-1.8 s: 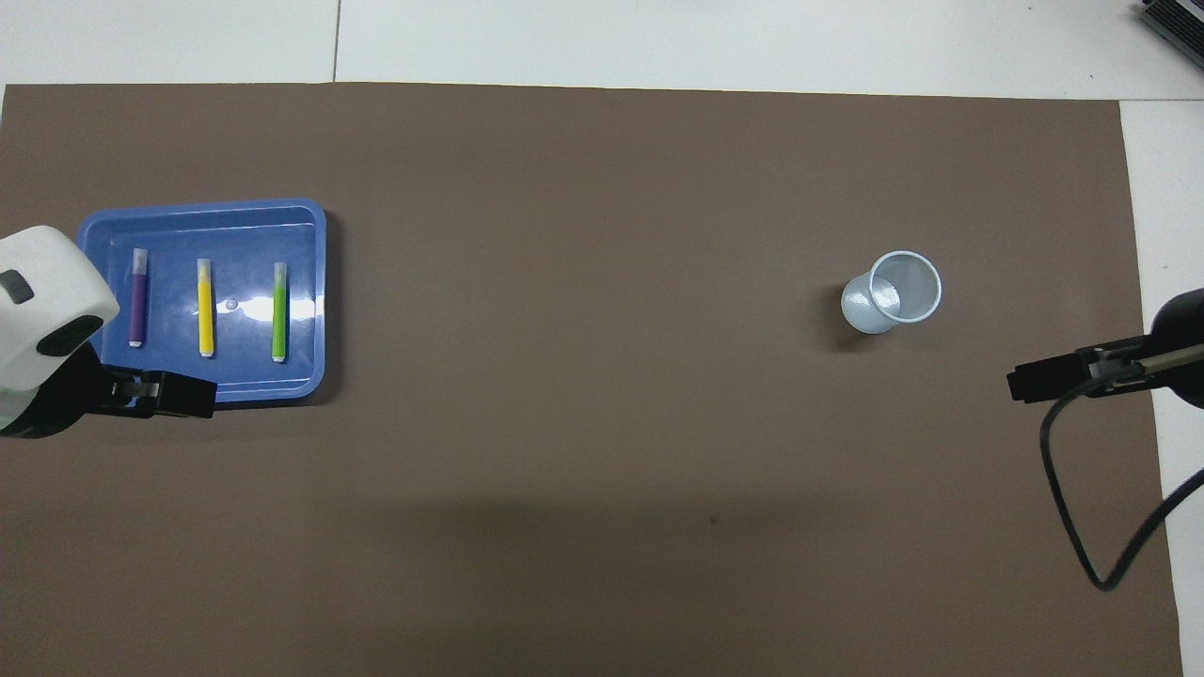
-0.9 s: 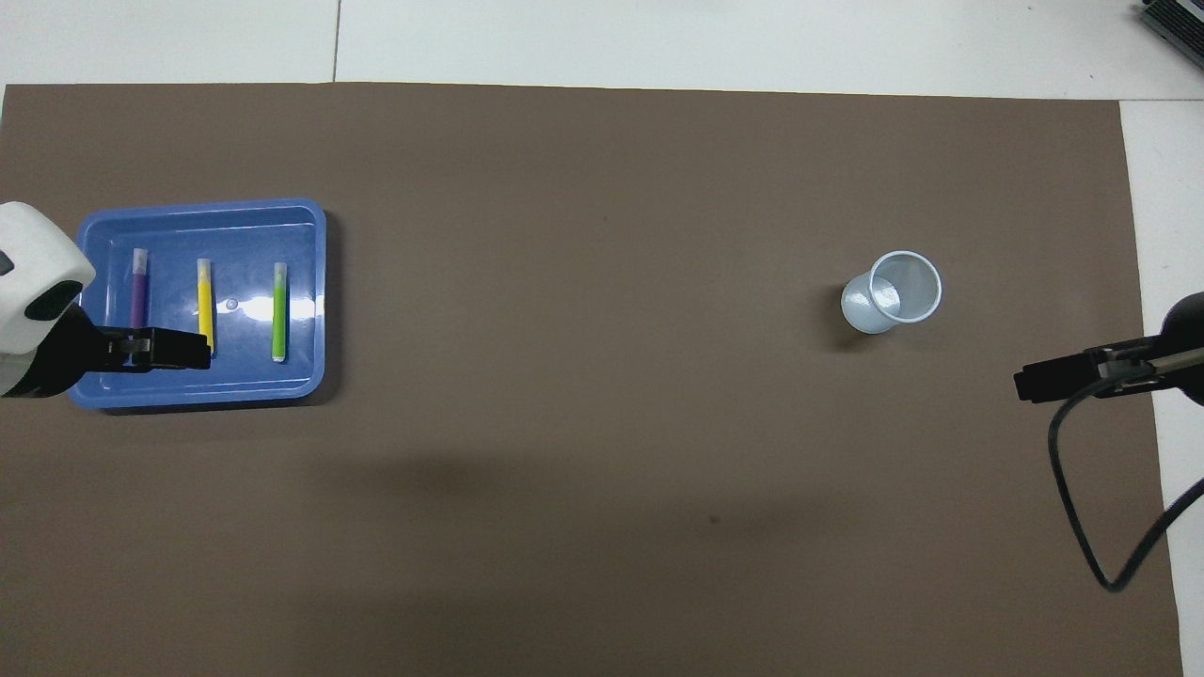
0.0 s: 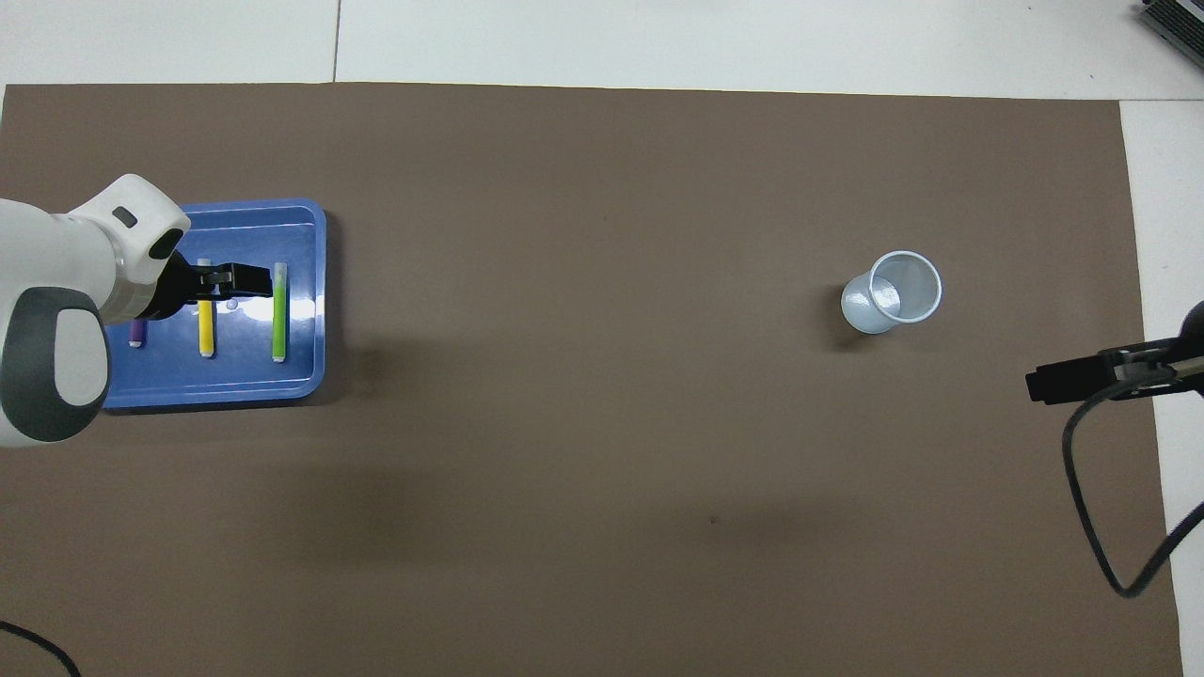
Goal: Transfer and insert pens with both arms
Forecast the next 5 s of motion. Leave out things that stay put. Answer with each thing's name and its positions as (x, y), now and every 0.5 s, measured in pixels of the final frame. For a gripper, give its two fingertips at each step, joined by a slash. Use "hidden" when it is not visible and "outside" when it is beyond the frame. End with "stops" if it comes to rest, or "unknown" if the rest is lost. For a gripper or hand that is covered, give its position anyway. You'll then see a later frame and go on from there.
green pen: (280, 312) (280, 312) (280, 312) (280, 312) (280, 312) (280, 312) (280, 312) (279, 312) (277, 312) (265, 301) (269, 290)
robot's left gripper: (265, 285)/(195, 292) (273, 289)/(212, 297) (286, 266)/(229, 270) (266, 265)/(206, 262) (272, 262)/(217, 270) (284, 279)/(244, 286) (289, 289)/(256, 295) (289, 298)/(266, 302) (283, 299)/(272, 301) (265, 288)/(253, 290) (274, 278)/(262, 282)
robot's right gripper: (1142, 372)/(1037, 387) (1142, 372)/(1038, 387) (1142, 372)/(1037, 387) (1141, 377)/(1036, 392) (1137, 385)/(1033, 401) (1134, 393)/(1032, 411) (1125, 412)/(1024, 430) (1124, 414)/(1023, 432) (1122, 411)/(1021, 430) (1110, 412)/(1011, 431) (1063, 405)/(972, 424)

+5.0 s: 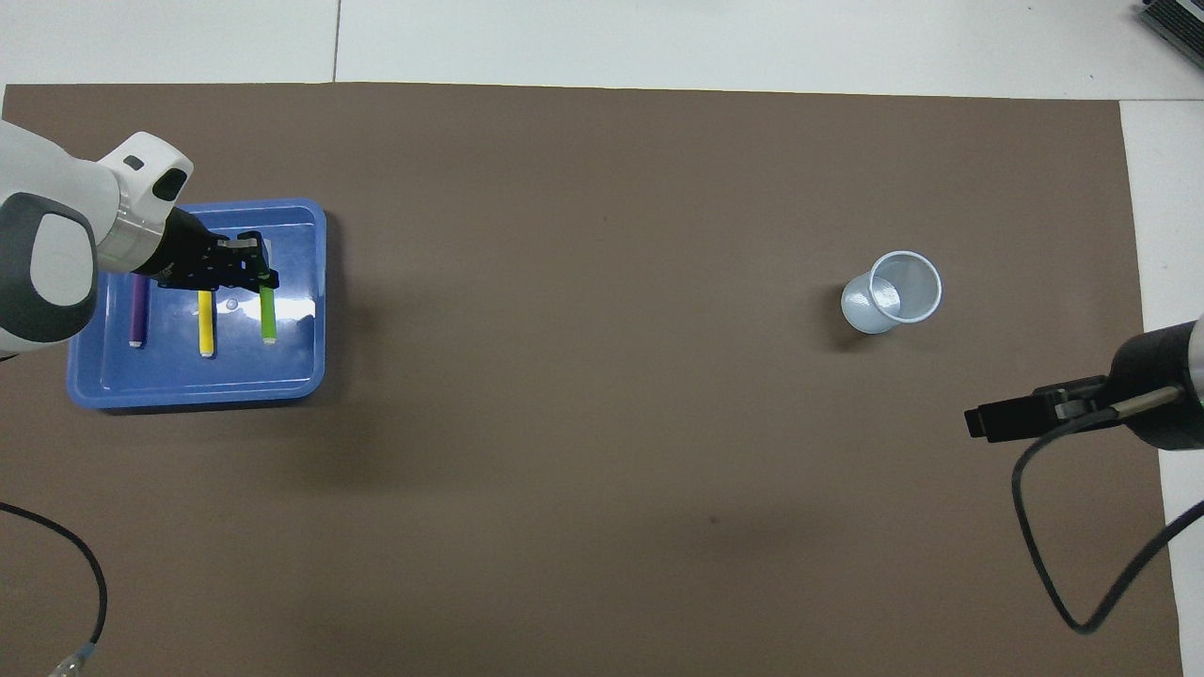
green pen: (265, 290) (337, 294) (408, 297) (460, 281) (507, 290) (533, 307) (546, 313) (559, 318) (559, 318) (560, 315) (576, 308)
robot's left gripper: (272, 278)/(261, 281) (343, 291)/(334, 301) (414, 288)/(408, 300) (462, 269)/(459, 283) (514, 281)/(513, 294) (534, 298)/(532, 312) (551, 308)/(549, 322) (553, 308)/(551, 322) (553, 308)/(551, 322) (553, 308)/(551, 322) (575, 286)/(565, 337)
robot's right gripper: (1065, 405)/(975, 423) (956, 403)/(875, 405) (806, 393)/(734, 377) (689, 374)/(617, 362) (637, 351)/(567, 340) (620, 324)/(553, 312) (608, 313)/(556, 304) (598, 311)/(562, 304) (589, 311)/(569, 307) (586, 309)/(571, 306) (590, 300)/(575, 298)

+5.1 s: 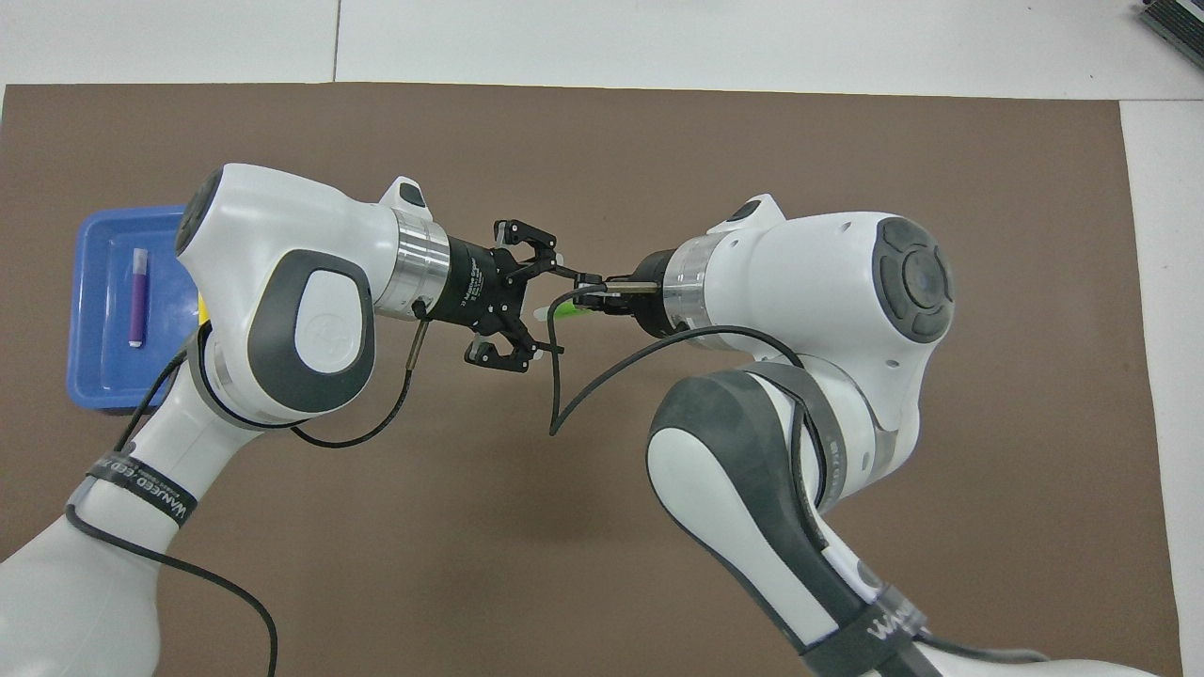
green pen: (581, 307) (678, 290) (796, 276) (922, 272) (939, 271) (909, 283) (887, 294) stops
robot's left gripper: (573, 276)/(559, 341) (541, 273)/(516, 348) (487, 300)/(429, 348) (431, 297)/(364, 328) (328, 259)/(259, 281) (270, 253)/(198, 271) (224, 244)/(155, 250) (229, 267)/(170, 267) (225, 281)/(173, 282) (226, 292)/(180, 293) (210, 296)/(199, 296)
robot's right gripper: (597, 299)/(582, 298) (673, 280)/(657, 279) (815, 262)/(800, 264) (962, 253)/(946, 258) (963, 253)/(948, 259) (939, 261)/(923, 266) (975, 252)/(906, 275) (1041, 273)/(961, 300) (1096, 305)/(1007, 335) (1112, 313)/(1022, 340) (1120, 337)/(1031, 363)

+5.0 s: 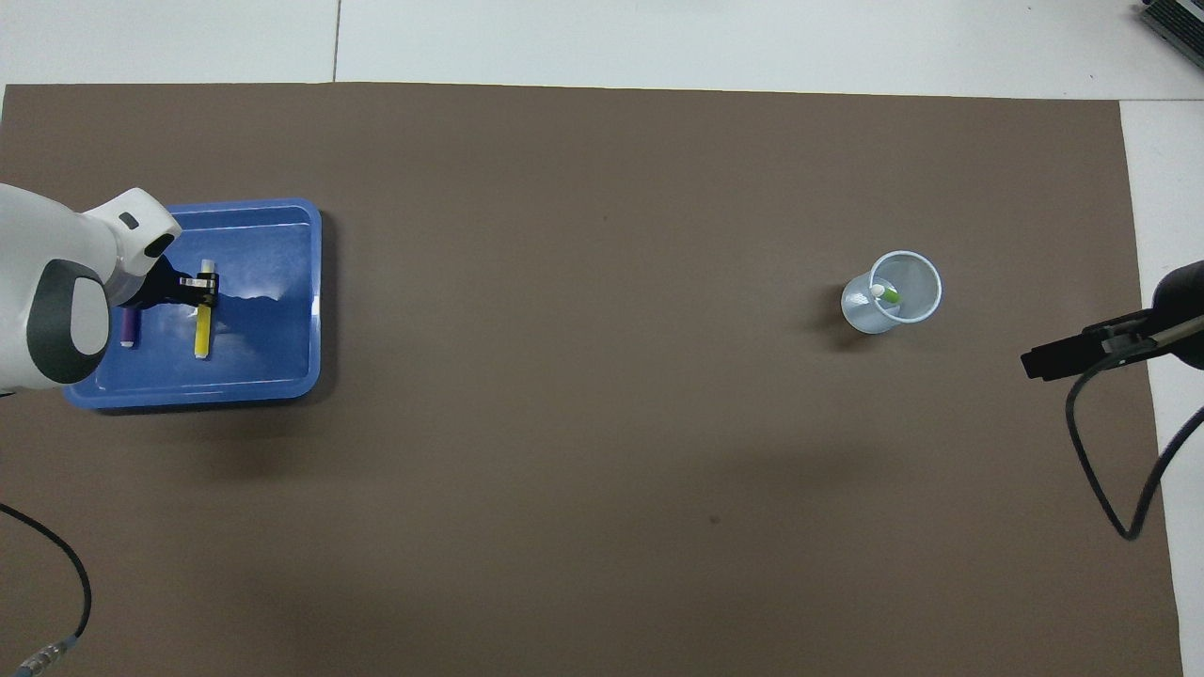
yellow pen: (203, 308) (216, 318) (262, 318) (334, 315) (392, 309) (449, 309) (500, 307) (539, 311) (557, 319) (564, 325) (566, 327)
robot's left gripper: (210, 297)/(198, 297) (209, 305)/(197, 305) (249, 301)/(237, 304) (340, 307)/(331, 316) (406, 301)/(400, 312) (455, 304)/(451, 317) (504, 294)/(502, 307) (548, 303)/(546, 317) (558, 306)/(555, 320) (563, 314)/(561, 328) (564, 316)/(561, 330)
robot's right gripper: (1119, 340)/(1031, 365) (1110, 342)/(1024, 367) (1106, 342)/(1021, 367) (998, 332)/(920, 333) (801, 323)/(731, 305) (680, 326)/(611, 300) (620, 344)/(550, 320) (611, 338)/(544, 314) (597, 334)/(552, 318) (598, 328)/(561, 314) (603, 321)/(572, 310)

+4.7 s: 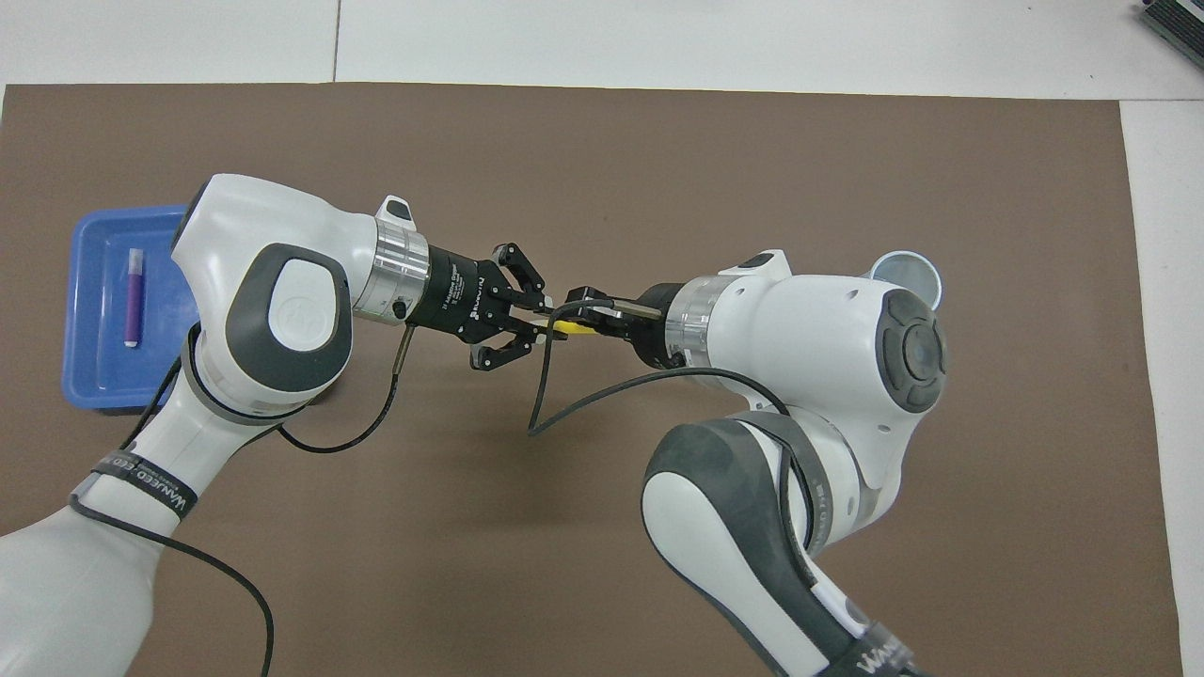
yellow pen: (566, 327) (566, 327) (570, 326) (621, 306) (745, 285) (901, 266) (943, 273) (926, 292) (903, 305) (907, 288) (909, 286)
robot's left gripper: (564, 316)/(561, 330) (564, 317)/(561, 330) (563, 316)/(561, 330) (572, 295)/(562, 346) (552, 282)/(528, 359) (482, 302)/(426, 354) (363, 283)/(295, 313) (264, 265)/(191, 281) (198, 255)/(126, 266) (158, 243)/(87, 247) (151, 255)/(85, 258)
robot's right gripper: (604, 323)/(568, 310) (600, 320)/(574, 311) (594, 318)/(580, 313) (628, 301)/(614, 297) (760, 271)/(746, 271) (951, 240)/(936, 245) (962, 256)/(948, 262) (955, 271)/(942, 277) (954, 279)/(921, 287) (1016, 280)/(938, 296) (1068, 309)/(981, 328)

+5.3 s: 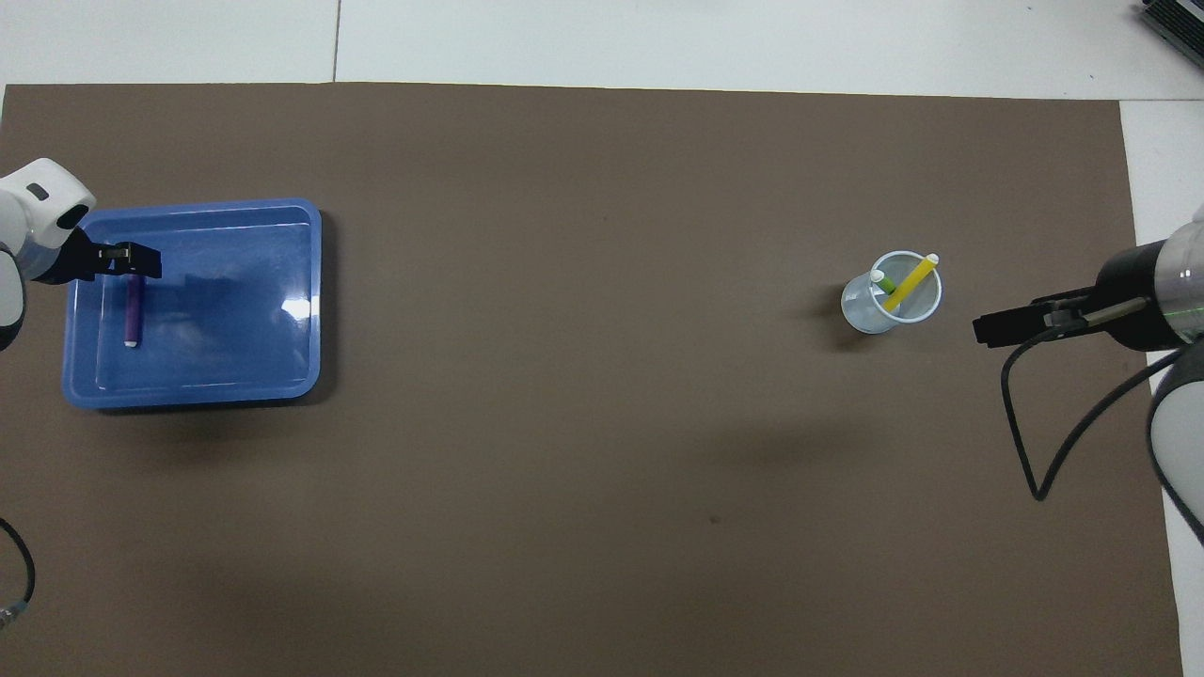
purple pen: (134, 297) (134, 297) (134, 297) (134, 297) (137, 299) (137, 288) (207, 288) (243, 290) (315, 282) (394, 276) (451, 271)
robot's left gripper: (152, 268)/(88, 271) (154, 285)/(101, 288) (148, 289)/(103, 292) (146, 294)/(117, 296) (140, 296)/(128, 297) (142, 284)/(129, 284) (214, 283)/(202, 286) (253, 292)/(244, 299) (330, 284)/(323, 294) (412, 272)/(406, 284) (472, 265)/(469, 278)
robot's right gripper: (1069, 311)/(982, 330) (1048, 312)/(960, 333) (1038, 313)/(952, 333) (1009, 316)/(925, 337) (996, 318)/(912, 340) (990, 323)/(908, 345) (985, 328)/(904, 349) (936, 340)/(858, 348) (827, 339)/(752, 327) (733, 317)/(663, 297) (629, 309)/(561, 291)

